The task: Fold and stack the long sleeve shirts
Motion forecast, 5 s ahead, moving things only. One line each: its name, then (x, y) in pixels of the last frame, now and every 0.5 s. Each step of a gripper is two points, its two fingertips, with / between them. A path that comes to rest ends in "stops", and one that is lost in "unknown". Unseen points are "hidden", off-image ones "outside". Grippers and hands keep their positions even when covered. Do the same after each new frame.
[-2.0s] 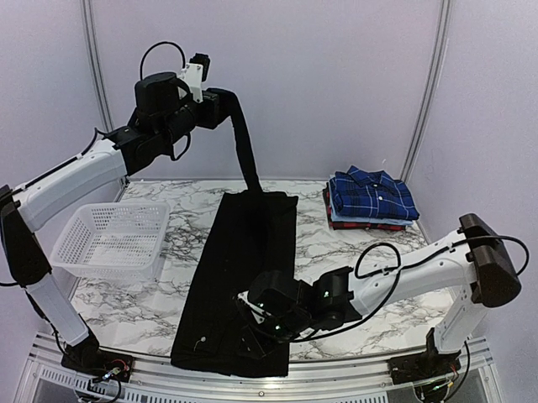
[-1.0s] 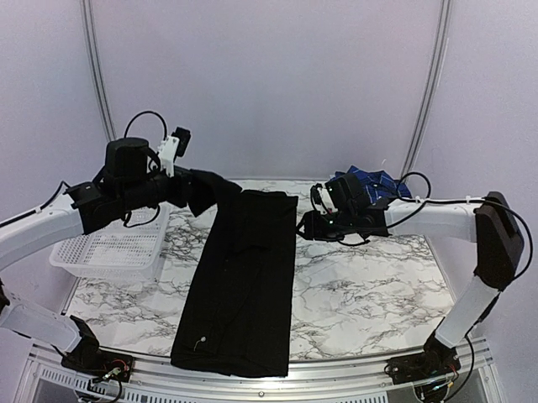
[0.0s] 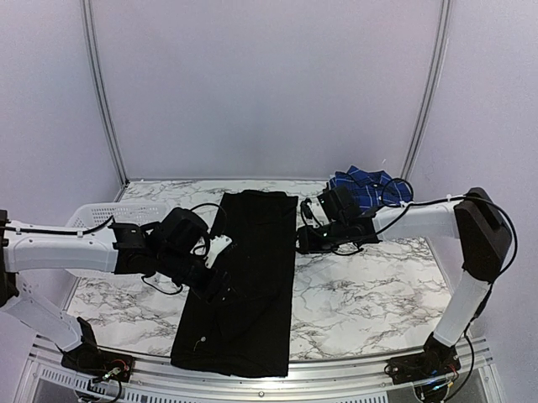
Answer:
robot's left gripper: (228, 287)/(244, 299) (213, 284)/(229, 291) (223, 312)/(229, 315) (236, 325)/(242, 330) (233, 240)/(238, 240) (242, 227)/(246, 227) (279, 249)/(283, 248) (285, 266)/(289, 266) (286, 268)/(290, 267) (287, 274)/(291, 274) (290, 273)/(293, 273)
robot's right gripper: (289, 247)/(301, 247) (269, 275)/(281, 271) (278, 272)/(290, 269) (289, 261)/(301, 258) (287, 217)/(296, 218) (293, 204)/(303, 206) (295, 204)/(304, 206) (293, 199)/(300, 201) (293, 201)/(293, 201) (290, 191)/(290, 191) (293, 187)/(299, 188)

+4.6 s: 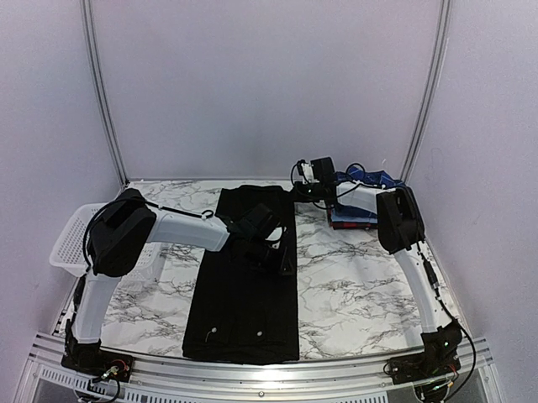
black long sleeve shirt: (248, 280) (248, 280) (248, 280) (248, 280) (248, 280) (248, 280) (249, 280) (253, 280) (259, 280) stops
robot's left gripper: (289, 273)/(293, 273) (290, 274)/(293, 273) (290, 273)/(293, 273) (291, 273)/(294, 273) (292, 274)/(295, 274) (293, 275)/(297, 275) (297, 278)/(300, 278) (304, 273)/(307, 273) (302, 248)/(309, 248) (228, 282)/(237, 282) (206, 323)/(213, 322)
robot's right gripper: (292, 194)/(292, 194) (294, 190)/(301, 191) (295, 195)/(301, 197) (294, 192)/(298, 193) (294, 196)/(296, 197) (294, 193)/(294, 193) (294, 186)/(294, 186) (293, 183)/(299, 184) (302, 167)/(321, 170) (294, 252)/(312, 251) (291, 323)/(305, 322)

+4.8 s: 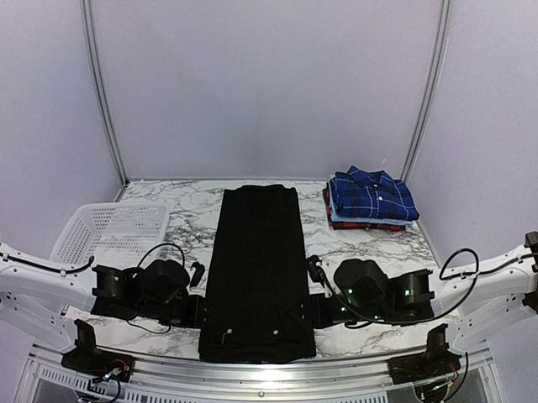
black long sleeve shirt: (259, 280) (259, 280) (260, 280) (260, 280) (260, 280) (260, 280) (259, 280) (259, 276) (259, 248) (259, 244) (259, 241)
robot's left gripper: (211, 318)/(218, 317) (202, 325)/(210, 324) (211, 336)/(218, 336) (203, 333)/(216, 334) (201, 339)/(214, 340) (211, 341)/(218, 341) (214, 342)/(215, 342) (219, 327)/(219, 327) (226, 267)/(226, 267) (223, 260)/(223, 260) (222, 250)/(222, 250)
robot's right gripper: (286, 312)/(300, 310) (304, 329)/(318, 329) (311, 337)/(324, 338) (307, 340)/(320, 341) (300, 339)/(313, 340) (300, 337)/(310, 338) (297, 334)/(301, 335) (292, 317)/(292, 317) (291, 258)/(291, 258) (291, 256)/(291, 256) (293, 245)/(293, 245)

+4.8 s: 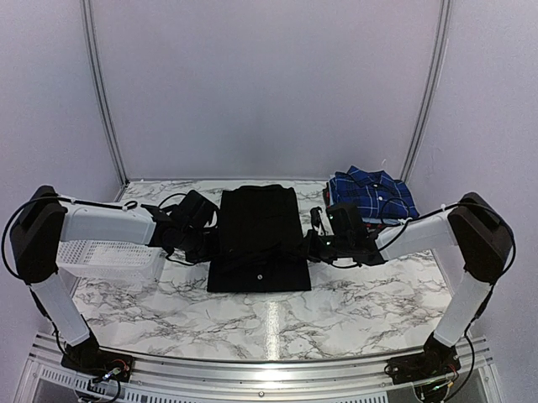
robot's left gripper: (222, 253)/(222, 253) (222, 250)/(222, 250) (223, 247)/(223, 247) (206, 235)/(231, 229) (211, 249)/(225, 248) (219, 259)/(228, 259) (219, 259)/(228, 259) (220, 259)/(228, 259) (220, 259)/(228, 259) (222, 256)/(230, 256) (240, 243)/(249, 242)
robot's right gripper: (293, 249)/(293, 249) (290, 241)/(290, 241) (292, 242)/(292, 242) (289, 227)/(306, 232) (279, 251)/(287, 249) (262, 244)/(265, 243) (272, 237)/(275, 236) (267, 250)/(270, 249) (256, 246)/(262, 245) (257, 234)/(265, 234) (284, 220)/(293, 220)

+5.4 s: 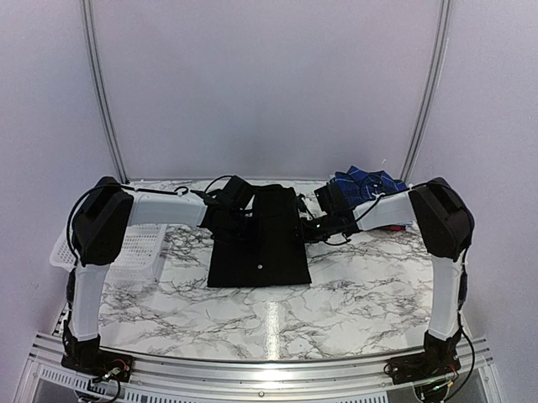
black long sleeve shirt: (259, 238) (262, 236) (263, 236) (263, 236) (263, 236) (263, 236) (263, 236) (265, 240) (266, 250) (267, 249) (264, 227)
robot's left gripper: (257, 236)/(264, 235) (261, 230)/(271, 230) (219, 232)/(231, 231) (192, 272)/(202, 271) (199, 279)/(209, 279) (206, 288)/(216, 289) (211, 284)/(219, 285) (218, 285)/(218, 285) (219, 300)/(219, 300) (218, 282)/(218, 282) (230, 215)/(230, 215)
robot's right gripper: (289, 236)/(293, 237) (297, 235)/(304, 236) (300, 260)/(309, 260) (304, 276)/(310, 276) (313, 283)/(320, 282) (310, 288)/(318, 286) (310, 285)/(315, 283) (313, 283)/(313, 283) (320, 295)/(320, 295) (311, 268)/(311, 268) (296, 207)/(296, 207)

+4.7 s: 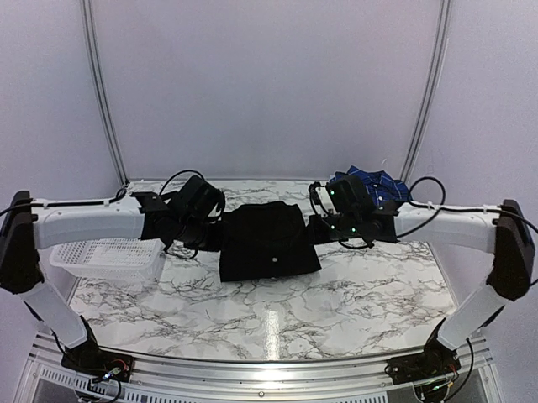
black long sleeve shirt: (266, 241) (262, 214) (269, 262) (267, 292) (264, 282) (261, 263) (260, 250) (263, 250) stops
robot's left gripper: (225, 242)/(225, 242) (230, 214)/(230, 214) (237, 247)/(237, 247) (218, 288)/(218, 288) (219, 267)/(219, 267) (218, 252)/(218, 252) (216, 217)/(216, 217) (233, 228)/(233, 228) (232, 209)/(232, 209) (223, 212)/(241, 209) (231, 238)/(235, 238)
robot's right gripper: (306, 231)/(306, 231) (293, 210)/(293, 210) (303, 250)/(303, 250) (314, 285)/(314, 285) (315, 263)/(315, 263) (311, 240)/(311, 240) (305, 212)/(305, 212) (303, 235)/(303, 235) (309, 212)/(309, 212) (309, 226)/(322, 225) (270, 231)/(285, 226)

